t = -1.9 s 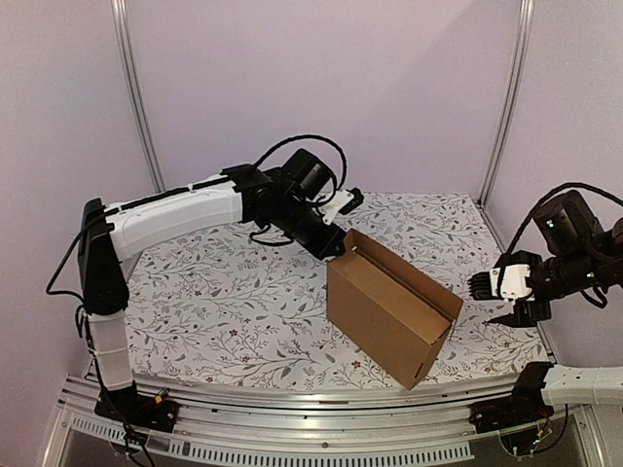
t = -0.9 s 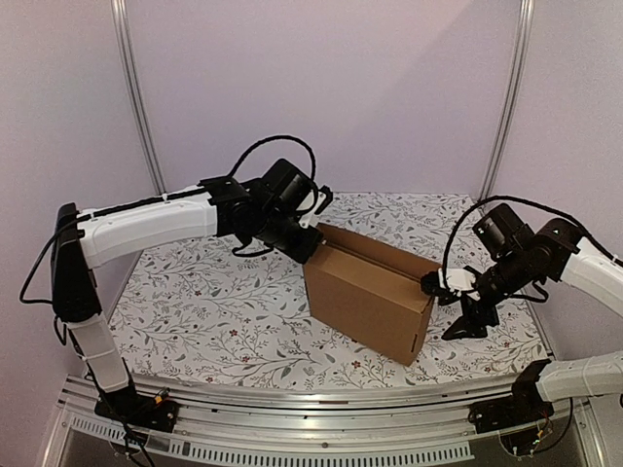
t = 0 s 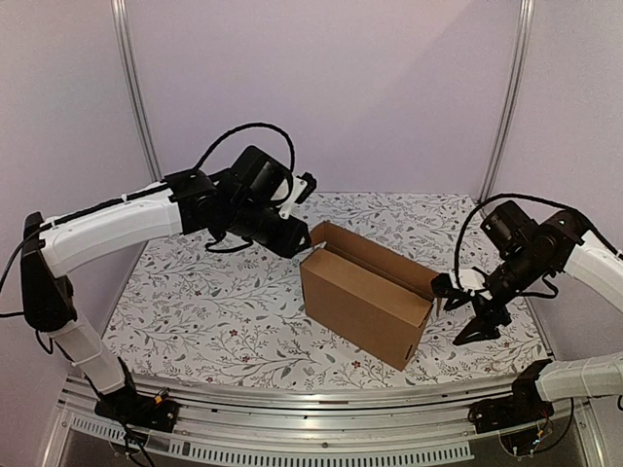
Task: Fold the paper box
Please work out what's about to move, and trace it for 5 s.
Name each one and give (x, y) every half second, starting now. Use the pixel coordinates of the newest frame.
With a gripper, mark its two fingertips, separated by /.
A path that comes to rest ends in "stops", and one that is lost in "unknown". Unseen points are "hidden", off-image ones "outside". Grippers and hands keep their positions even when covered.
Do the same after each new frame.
brown cardboard box: (366, 295) (369, 295) (371, 295) (374, 291) (376, 300) (377, 303) (378, 303) (376, 303) (361, 271) (333, 257) (330, 268)
robot's left gripper: (296, 238)/(310, 245) (334, 263)/(340, 267) (367, 275)/(372, 278) (369, 274)/(373, 278) (367, 269)/(378, 280) (338, 260)/(354, 272) (296, 179)/(324, 188) (299, 213)/(323, 221) (268, 212)/(293, 220) (250, 205)/(278, 213) (234, 224)/(262, 233)
robot's right gripper: (455, 342)/(446, 309) (461, 330)/(453, 301) (452, 305)/(447, 284) (451, 294)/(445, 274) (479, 240)/(483, 227) (455, 269)/(464, 273) (456, 280)/(466, 285) (454, 283)/(460, 287) (440, 239)/(441, 240) (414, 200)/(414, 200) (392, 212)/(396, 210)

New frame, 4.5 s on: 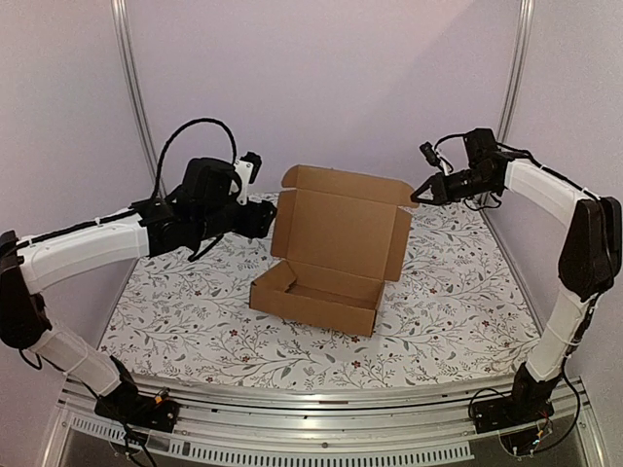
brown cardboard box: (331, 257) (330, 269) (330, 274) (330, 274) (330, 274) (326, 275) (336, 261) (329, 266) (347, 257) (360, 267) (382, 296)
robot's left gripper: (248, 204)/(277, 212) (233, 226)/(262, 235) (223, 260)/(251, 271) (248, 269)/(276, 282) (259, 288)/(290, 289) (266, 301)/(294, 299) (267, 281)/(297, 287) (265, 291)/(288, 297) (282, 294)/(285, 294) (300, 285)/(302, 285) (338, 279)/(340, 280)
robot's right gripper: (414, 198)/(414, 198) (393, 215)/(397, 212) (431, 251)/(435, 242) (445, 232)/(452, 232) (441, 261)/(451, 263) (429, 261)/(438, 258) (429, 261)/(437, 258) (429, 260)/(436, 257) (429, 262)/(435, 259) (458, 236)/(464, 238) (396, 269)/(397, 274)

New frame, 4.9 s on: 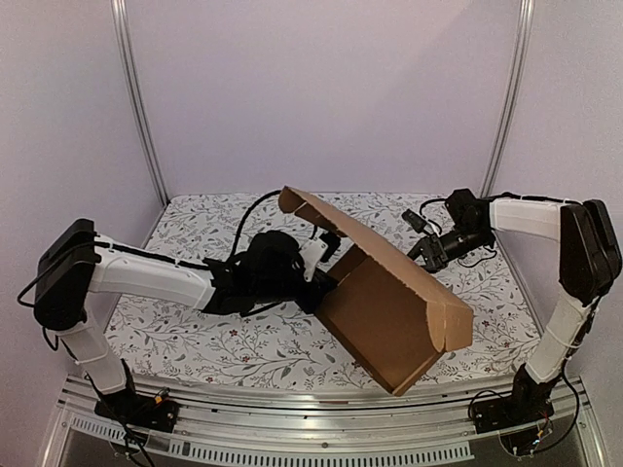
brown cardboard box: (381, 297) (393, 295) (383, 312) (365, 308) (363, 316) (360, 322) (362, 321) (371, 313) (374, 309) (366, 303) (354, 285)
robot's left gripper: (335, 283)/(336, 284) (340, 270)/(344, 272) (325, 294)/(330, 298) (289, 309)/(297, 316) (282, 304)/(298, 319) (264, 275)/(285, 297) (296, 243)/(315, 264) (331, 225)/(336, 231) (343, 231)/(346, 234) (344, 223)/(346, 225) (329, 207)/(330, 208)
robot's right gripper: (401, 267)/(404, 270) (387, 268)/(380, 270) (410, 250)/(405, 256) (426, 208)/(421, 215) (452, 163)/(453, 172) (475, 189)/(485, 181) (469, 320)/(458, 280) (451, 342)/(439, 305) (429, 319)/(430, 288) (448, 340)/(438, 303) (416, 307)/(415, 273)

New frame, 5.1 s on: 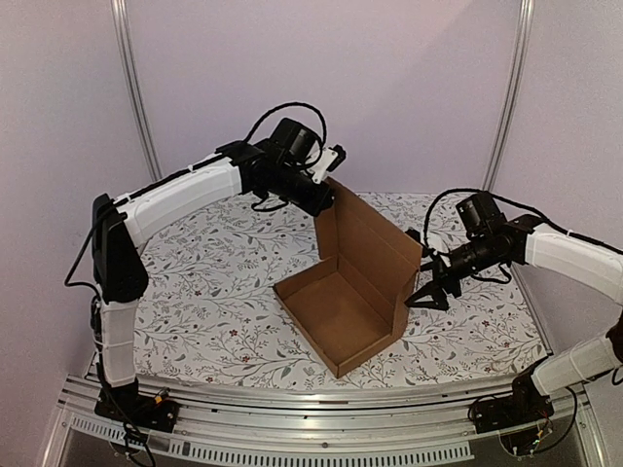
brown cardboard box: (351, 280) (346, 280) (352, 297) (356, 306) (356, 306) (356, 307) (360, 307) (360, 307) (356, 312) (349, 314) (348, 314)
robot's left gripper: (329, 205)/(331, 205) (323, 210)/(324, 210) (301, 257)/(305, 259) (279, 292)/(289, 300) (237, 285)/(257, 296) (247, 271)/(270, 280) (268, 286)/(289, 296) (297, 253)/(321, 263) (334, 297)/(356, 306) (318, 283)/(339, 297) (269, 285)/(292, 292)
robot's right gripper: (407, 303)/(408, 270) (396, 297)/(401, 268) (402, 311)/(401, 281) (417, 331)/(406, 295) (422, 301)/(409, 261) (366, 331)/(365, 301) (371, 322)/(374, 289) (407, 288)/(419, 263) (400, 302)/(409, 292) (403, 307)/(413, 299) (389, 281)/(395, 276)

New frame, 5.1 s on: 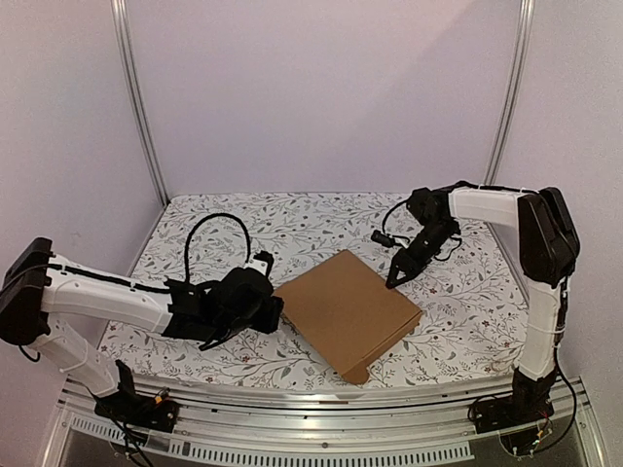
brown cardboard box: (348, 314) (354, 296) (380, 272) (381, 265) (358, 267) (348, 268) stops
robot's left gripper: (260, 298)/(284, 305) (260, 297)/(284, 301) (270, 302)/(294, 307) (334, 283)/(357, 291) (319, 307)/(342, 314) (314, 309)/(337, 318) (278, 201)/(311, 219) (303, 183)/(325, 201) (324, 197)/(334, 206) (325, 199)/(327, 201) (318, 184)/(318, 184)
robot's right gripper: (388, 286)/(394, 283) (391, 286)/(392, 286) (401, 297)/(404, 298) (401, 294)/(404, 295) (383, 297)/(385, 296) (384, 296)/(387, 295) (416, 280)/(416, 264) (412, 291)/(407, 265) (406, 304)/(404, 280) (392, 304)/(391, 282) (389, 301)/(387, 280)

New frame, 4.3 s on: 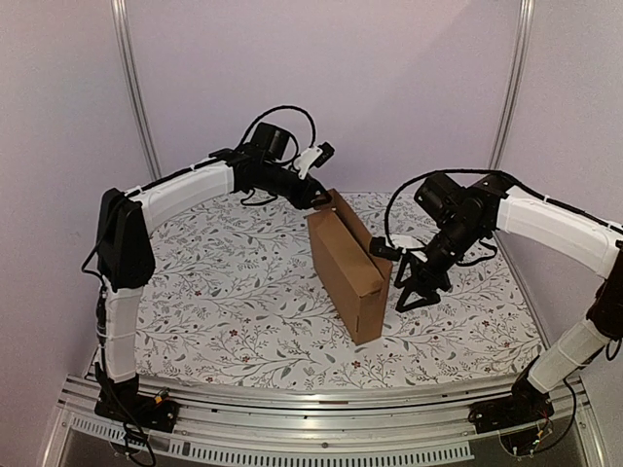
brown cardboard box: (349, 270) (346, 271) (343, 272) (340, 273) (336, 273) stops
robot's left gripper: (325, 197)/(330, 200) (320, 196)/(320, 196) (315, 188)/(315, 188) (311, 207)/(311, 207) (308, 207)/(308, 207) (308, 207)/(308, 207) (307, 207)/(307, 207) (305, 209)/(305, 209) stops
robot's right gripper: (398, 309)/(397, 287) (389, 299)/(388, 279) (388, 304)/(386, 284) (387, 304)/(385, 288) (384, 293)/(383, 284) (380, 287)/(380, 279) (381, 289)/(381, 280) (383, 289)/(383, 280) (384, 284)/(383, 274) stops

